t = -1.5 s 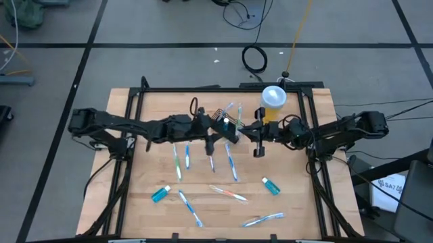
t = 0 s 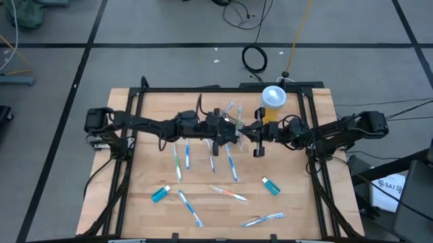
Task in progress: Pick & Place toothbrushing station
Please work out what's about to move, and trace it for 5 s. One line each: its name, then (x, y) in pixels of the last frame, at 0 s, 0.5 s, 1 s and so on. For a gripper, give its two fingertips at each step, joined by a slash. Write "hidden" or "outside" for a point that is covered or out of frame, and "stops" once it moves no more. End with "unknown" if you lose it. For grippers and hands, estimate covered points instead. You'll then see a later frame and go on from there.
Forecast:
wrapped pale toothbrush: (241, 137) (241, 137) (240, 137) (239, 136) (237, 134) (222, 116) (216, 111) (215, 115) (217, 118) stops
robot's left gripper: (239, 126)/(240, 136) (240, 128)/(240, 136) (240, 130)/(240, 133) (239, 127)/(239, 129) (238, 125)/(238, 128) (221, 106)/(222, 109) (219, 101)/(220, 103) (218, 108)/(219, 110) (210, 112)/(214, 117) (210, 109)/(214, 116) (200, 111)/(205, 118)
robot's right gripper: (238, 128)/(238, 128) (238, 127)/(238, 127) (237, 126)/(237, 126) (236, 127)/(237, 124) (237, 127)/(238, 118) (246, 125)/(249, 115) stops

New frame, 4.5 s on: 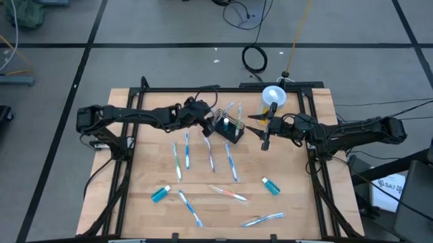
blue and white toothbrush: (187, 151) (187, 151) (187, 151) (187, 150) (187, 149) (188, 144) (204, 137) (221, 130) stops
green and white toothbrush: (177, 162) (177, 162) (177, 162) (177, 162) (174, 161) (164, 159) stops
robot's left gripper: (210, 109)/(214, 116) (200, 111)/(205, 118) (189, 132)/(195, 137) (184, 139)/(191, 141) (187, 138)/(190, 139) (191, 133)/(192, 134) (212, 118)/(213, 119) (224, 122)/(224, 124) stops
robot's right gripper: (246, 126)/(248, 117) (246, 126)/(248, 117) (246, 126)/(248, 117) (246, 126)/(248, 118) (246, 126)/(248, 117) (246, 126)/(248, 118) (243, 126)/(245, 118) (229, 139)/(228, 130) (223, 136)/(222, 127) (218, 132)/(218, 125) (218, 129)/(218, 128)

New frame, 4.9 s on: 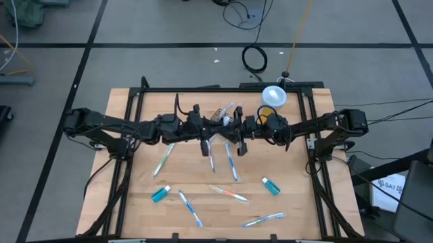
blue and white toothbrush: (219, 130) (220, 129) (226, 128) (232, 127) (237, 126) (240, 126) stops
robot's left gripper: (225, 124)/(226, 126) (224, 126)/(225, 130) (215, 122)/(218, 130) (205, 112)/(210, 120) (205, 112)/(210, 119) (206, 115)/(211, 122) (206, 115)/(211, 122) (206, 115)/(211, 122) (207, 131)/(209, 139) (181, 138)/(186, 144) (164, 126)/(170, 131)
robot's right gripper: (218, 129)/(218, 128) (217, 129)/(217, 128) (225, 122)/(225, 121) (235, 117)/(235, 116) (235, 123)/(236, 122) (240, 128)/(241, 127) (239, 129)/(241, 123) (240, 126)/(242, 122) (241, 123)/(244, 117) (246, 114)/(250, 106) (246, 115)/(250, 107)

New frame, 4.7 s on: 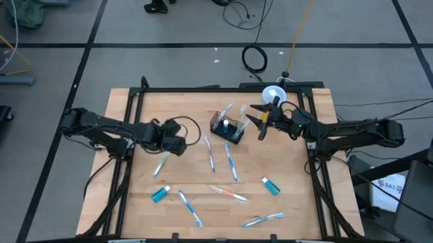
green and white toothbrush: (164, 159) (164, 159) (164, 159) (164, 159) (164, 159) (164, 159) (177, 146) (188, 128) (202, 112) (218, 98) (224, 105)
robot's left gripper: (171, 130)/(176, 136) (165, 131)/(170, 135) (170, 144)/(175, 147) (169, 145)/(174, 148) (169, 146)/(174, 149) (171, 147)/(174, 149) (181, 139)/(182, 139) (191, 116)/(192, 116) (203, 99)/(204, 100) (221, 85)/(222, 86) (228, 93)/(229, 94)

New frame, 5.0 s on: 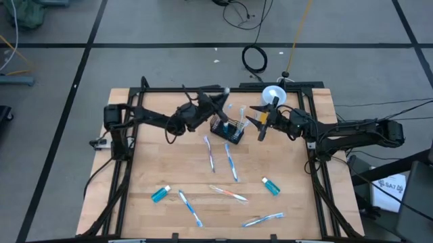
green and white toothbrush: (224, 105) (219, 110) stops
robot's left gripper: (228, 93)/(229, 94) (222, 100)/(223, 101) (220, 106)/(221, 106) (221, 108)/(221, 108) (219, 106)/(225, 110) (209, 111)/(215, 117) (201, 155)/(204, 162) (170, 183)/(174, 189) (163, 185)/(168, 192) (152, 182)/(158, 188) (149, 184)/(157, 187)

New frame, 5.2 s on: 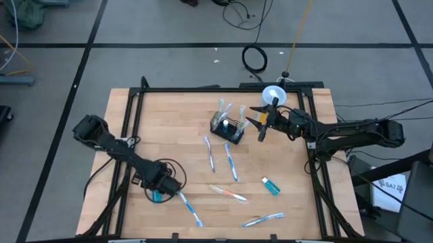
small teal mouthwash bottle: (157, 193) (154, 194) (154, 194) (168, 189) (203, 147) (224, 126) (232, 126) stops
robot's left gripper: (148, 186)/(156, 188) (149, 186)/(156, 188) (153, 186)/(159, 188) (168, 180)/(172, 182) (204, 137)/(207, 141) (226, 114)/(228, 119) (235, 116)/(237, 121) (236, 119)/(238, 123) (236, 118)/(238, 123) (235, 117)/(237, 122) (232, 115)/(236, 125)
robot's right gripper: (246, 117)/(250, 108) (246, 116)/(250, 108) (246, 116)/(250, 108) (246, 116)/(250, 107) (246, 116)/(250, 107) (241, 132)/(241, 122) (233, 134)/(233, 120) (231, 132)/(231, 121) stops

